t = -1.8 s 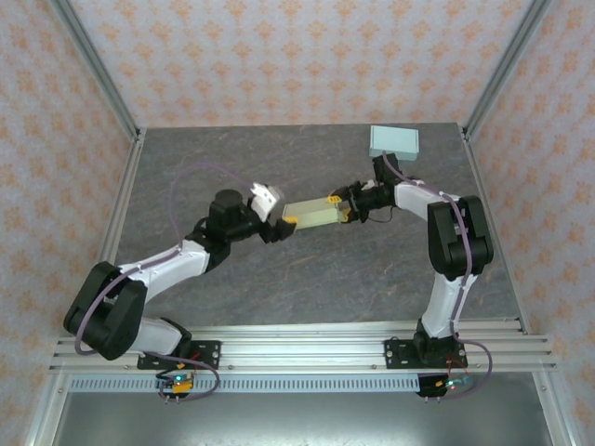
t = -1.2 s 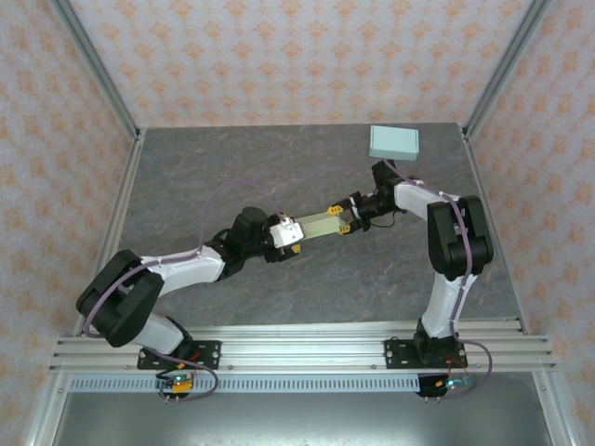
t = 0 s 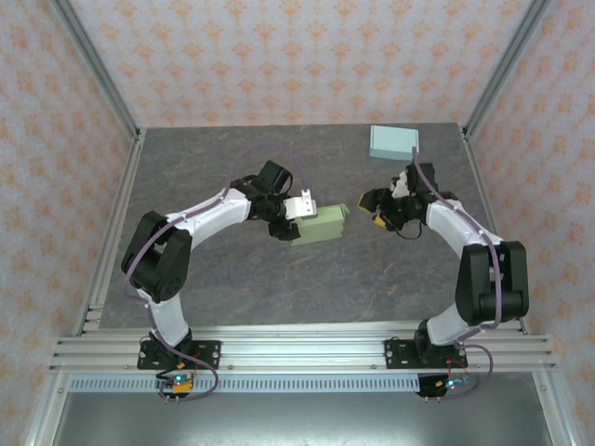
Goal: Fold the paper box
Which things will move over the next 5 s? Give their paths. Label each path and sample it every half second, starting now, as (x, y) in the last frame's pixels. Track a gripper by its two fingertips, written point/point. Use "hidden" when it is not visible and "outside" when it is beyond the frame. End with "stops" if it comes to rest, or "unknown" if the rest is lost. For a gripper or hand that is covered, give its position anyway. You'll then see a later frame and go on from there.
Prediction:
light green paper box: (318, 225) (318, 225) (318, 224) (319, 223) (317, 218) (320, 214) (316, 216) (310, 238) (308, 245) stops
robot's left gripper: (296, 217)/(299, 233) (292, 205)/(298, 234) (259, 205)/(286, 223) (280, 217)/(294, 224) (287, 207)/(295, 210) (289, 203)/(294, 205) (289, 203)/(292, 204) (284, 216)/(286, 216) (281, 211)/(291, 213) (261, 212)/(282, 216) (259, 236)/(279, 240)
robot's right gripper: (360, 206)/(372, 218) (351, 209)/(365, 208) (341, 209)/(351, 206) (345, 204)/(349, 202) (343, 207)/(345, 206) (344, 199)/(345, 199) (344, 205)/(345, 205) (338, 211)/(350, 212) (316, 230)/(333, 216) (305, 227)/(320, 210) (302, 235)/(316, 222)

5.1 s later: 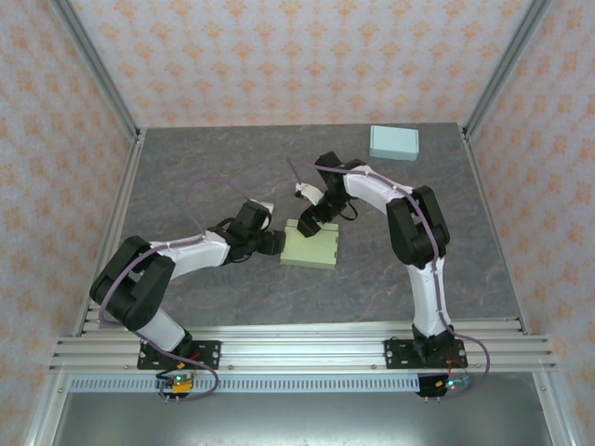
light green paper box: (310, 244) (309, 247) (309, 251) (309, 254) (309, 254) (306, 254) (319, 263) (323, 265) (323, 265) (323, 270) (333, 274)
robot's left gripper: (260, 235)/(280, 239) (259, 234)/(279, 238) (258, 234)/(278, 237) (255, 227)/(276, 228) (235, 230)/(255, 225) (229, 232)/(249, 226) (232, 231)/(252, 223) (277, 226)/(297, 223) (290, 249)/(307, 240) (292, 254)/(310, 243) (286, 258)/(305, 247)
robot's right gripper: (302, 234)/(315, 222) (304, 235)/(311, 228) (305, 235)/(308, 230) (298, 246)/(310, 223) (278, 253)/(292, 231) (277, 249)/(284, 235) (281, 247)/(296, 222) (362, 189)/(389, 210) (345, 235)/(354, 261) (340, 234)/(350, 265) (347, 240)/(362, 270)

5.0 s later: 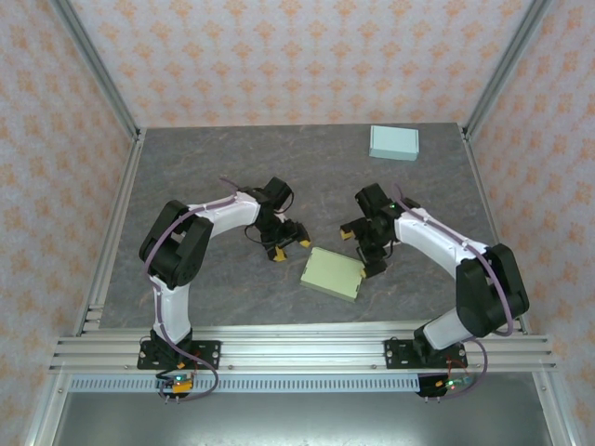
light green paper box: (333, 274) (330, 274) (323, 271) (316, 244) (308, 202) (305, 199) (305, 205) (305, 189) (305, 161) stops
robot's left gripper: (286, 258)/(305, 247) (290, 257)/(311, 246) (301, 256)/(313, 250) (290, 236)/(299, 230) (280, 184)/(286, 178) (280, 194)/(292, 190) (267, 185)/(286, 182) (276, 203)/(291, 201) (282, 165)/(296, 161) (265, 157)/(292, 152) (189, 184)/(225, 181)
robot's right gripper: (347, 240)/(362, 270) (353, 254)/(368, 283) (346, 261)/(353, 278) (338, 227)/(344, 243) (328, 165)/(336, 178) (336, 199)/(349, 216) (329, 186)/(347, 202) (315, 196)/(328, 204) (317, 151)/(329, 159) (314, 147)/(334, 160) (395, 155)/(430, 166)

